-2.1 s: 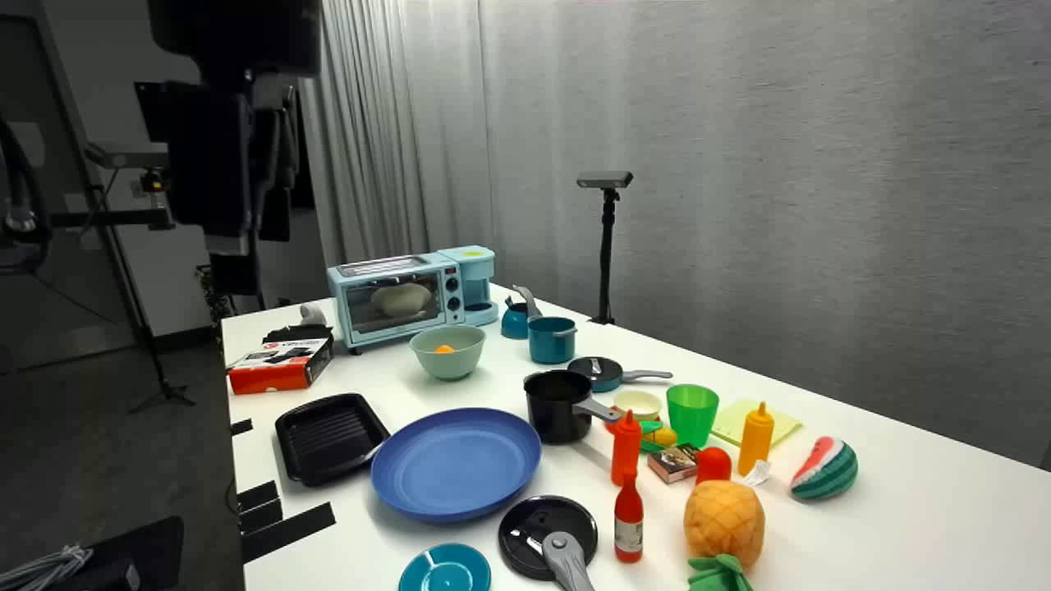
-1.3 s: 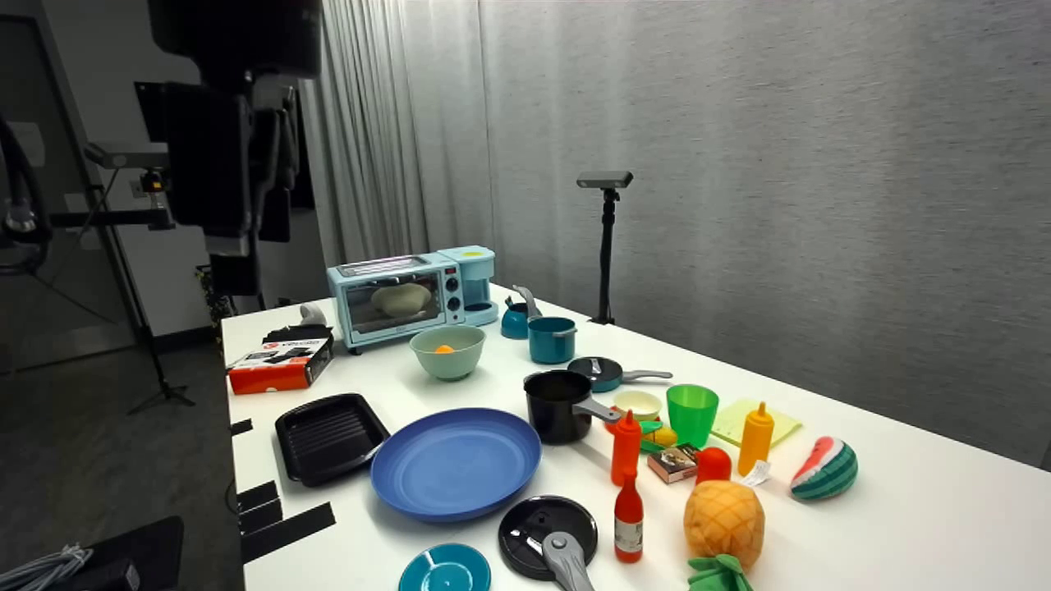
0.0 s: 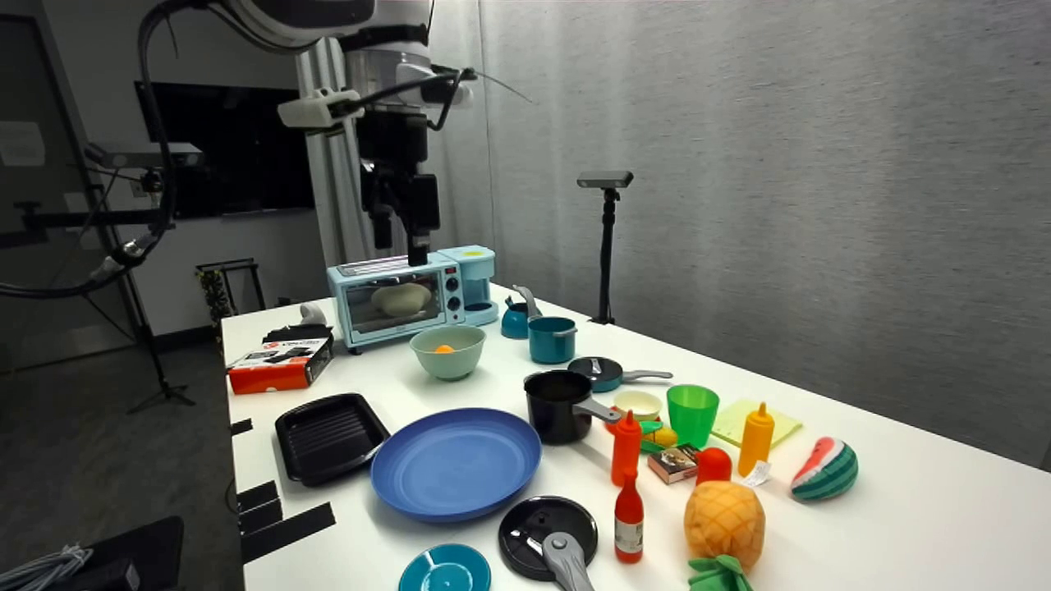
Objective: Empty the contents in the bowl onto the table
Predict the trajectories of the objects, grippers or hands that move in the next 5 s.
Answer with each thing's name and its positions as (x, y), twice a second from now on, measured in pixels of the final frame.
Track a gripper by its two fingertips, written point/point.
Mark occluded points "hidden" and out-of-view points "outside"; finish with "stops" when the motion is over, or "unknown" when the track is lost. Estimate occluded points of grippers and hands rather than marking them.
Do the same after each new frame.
gripper: (419, 264)/(387, 249) (427, 268)/(395, 253) (446, 267)/(411, 257) (439, 283)/(403, 282) (452, 308)/(422, 312) (456, 310)/(427, 314) (460, 308)/(429, 312) (464, 327)/(438, 327) (467, 322)/(436, 323) (450, 318)/(417, 318) (436, 338)/(405, 343)

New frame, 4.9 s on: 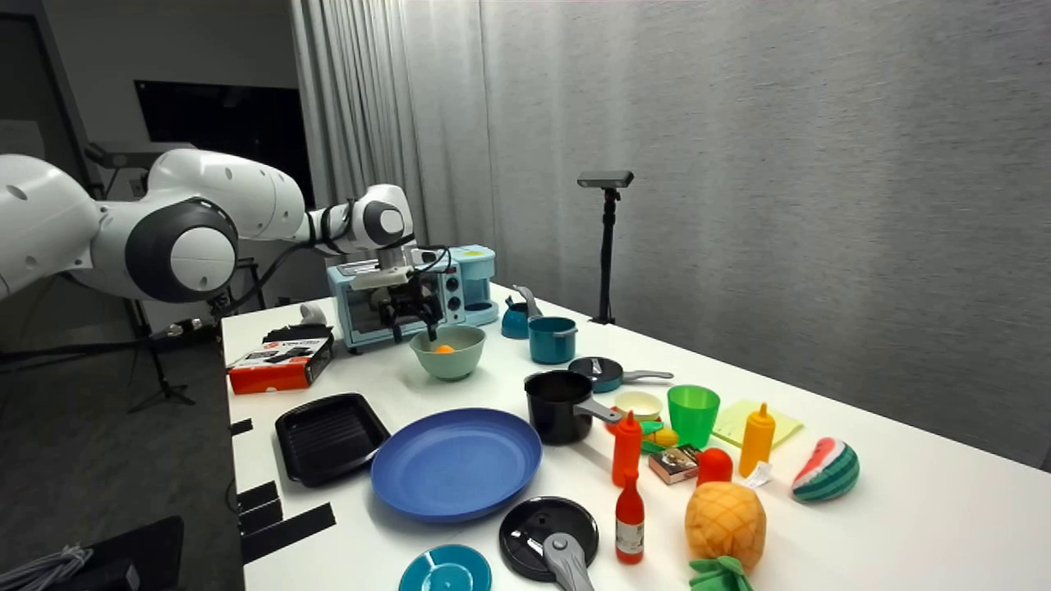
light green bowl: (447, 351) (449, 351) (461, 346) (473, 324) (482, 303) (491, 306) (493, 302) (506, 296) (520, 290) (531, 296) (536, 325)
orange toy fruit: (443, 353) (446, 353) (457, 347) (468, 324) (480, 305) (491, 308) (494, 304) (507, 298) (519, 293) (529, 300) (534, 329)
red toy fruit: hidden hidden hidden hidden hidden hidden hidden hidden hidden (528, 317) (529, 349)
gripper: (434, 339)/(402, 341) (438, 336)/(421, 342) (437, 341)/(434, 342) (447, 313)/(444, 314) (461, 291)/(458, 291) (470, 292)/(468, 292) (469, 291)/(467, 292) (472, 292)/(470, 292) (489, 264)/(487, 263) (512, 272)/(510, 270) (520, 298)/(518, 296)

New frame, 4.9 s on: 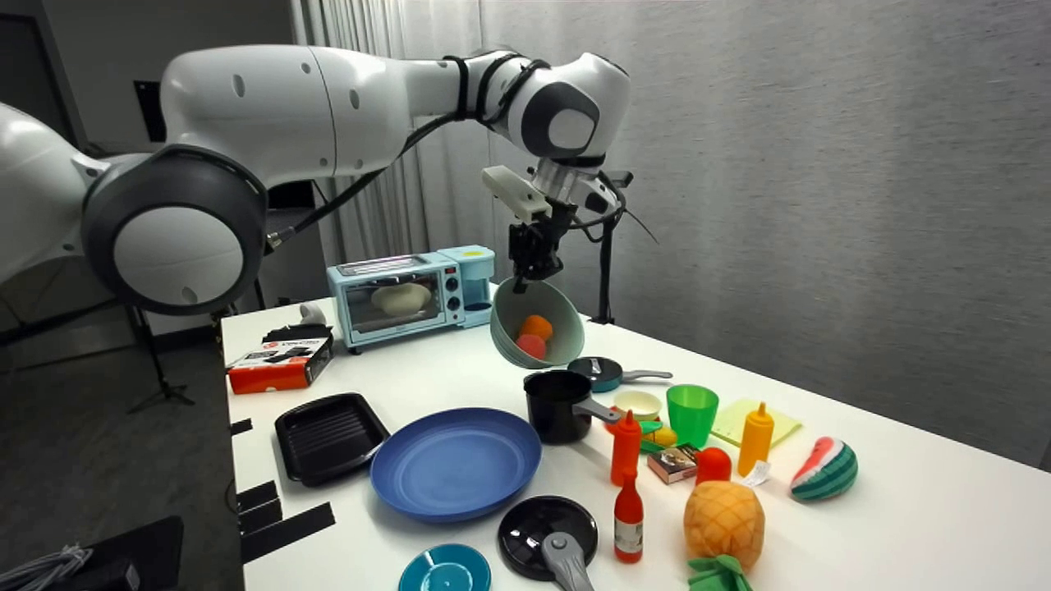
light green bowl: (537, 323) (526, 331) (507, 327) (538, 305) (526, 322) (519, 328) (522, 327) (568, 324) (600, 321) (582, 319) (548, 317)
orange toy fruit: (535, 328) (524, 333) (507, 326) (545, 305) (543, 334) (527, 350) hidden (522, 389) hidden hidden hidden
red toy fruit: (530, 348) (518, 354) (498, 347) (539, 331) (539, 356) hidden hidden hidden hidden hidden hidden
gripper: (520, 295)/(518, 293) (513, 299)/(512, 296) (496, 293)/(494, 290) (528, 274)/(527, 270) (517, 289)/(516, 286) (509, 298)/(507, 295) (511, 298)/(510, 295) (552, 296)/(551, 294) (581, 299)/(579, 297) (578, 291)/(575, 291) (525, 301)/(523, 301)

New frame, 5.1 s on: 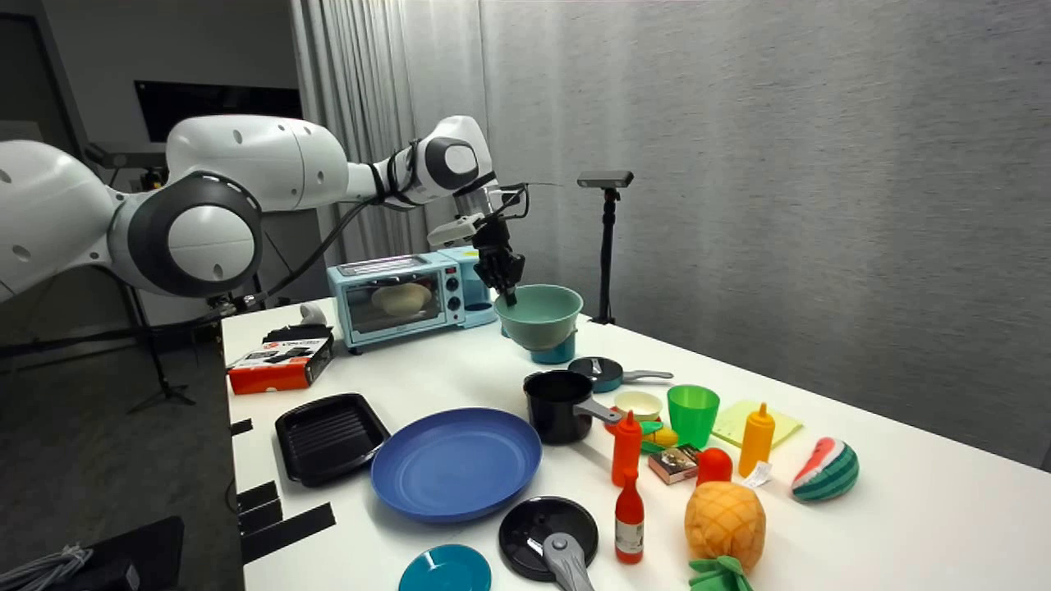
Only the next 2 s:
light green bowl: (539, 317) (514, 327) (504, 346) (502, 348) (502, 355)
gripper: (514, 304)/(512, 304) (486, 314)/(484, 314) (474, 335)/(471, 335) (474, 335)/(471, 335) (483, 336)/(467, 337)

